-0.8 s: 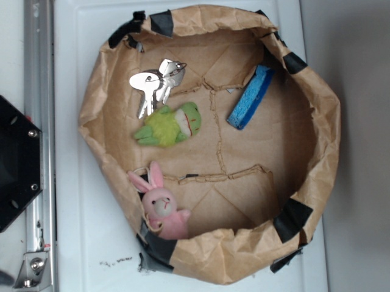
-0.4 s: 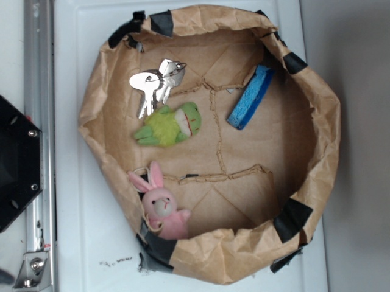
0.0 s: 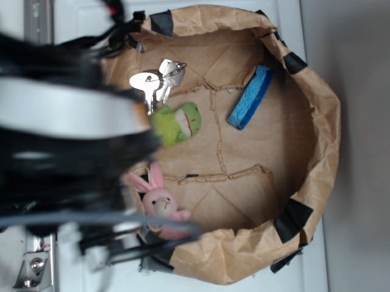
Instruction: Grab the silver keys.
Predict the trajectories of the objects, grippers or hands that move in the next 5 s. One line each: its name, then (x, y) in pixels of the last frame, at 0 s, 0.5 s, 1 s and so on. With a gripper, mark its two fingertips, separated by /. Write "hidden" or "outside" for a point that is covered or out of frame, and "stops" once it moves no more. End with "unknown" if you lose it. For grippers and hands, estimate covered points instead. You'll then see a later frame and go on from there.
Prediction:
green plush frog: (169, 125) (169, 125) (169, 125) hidden hidden (169, 125) (167, 126) (163, 128) (159, 130) (156, 130) (154, 129)
robot's right gripper: (97, 116)/(111, 201) (153, 55)/(186, 122) (159, 65)/(197, 116) (169, 78)/(206, 125) (167, 77)/(203, 120) (165, 59)/(201, 104) (166, 55)/(203, 100) (167, 65)/(201, 106) (166, 66)/(199, 105) (171, 76)/(188, 96) (173, 79)/(184, 92)

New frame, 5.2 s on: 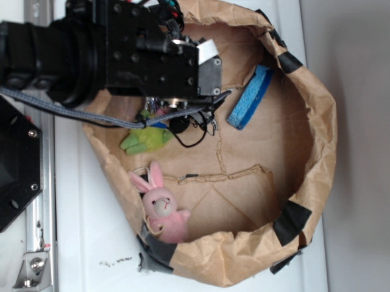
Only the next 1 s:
green plush frog: (153, 128) (154, 139) (155, 127)
robot's right gripper: (172, 79)/(183, 92) (170, 99)/(181, 113) (196, 155)/(205, 174)

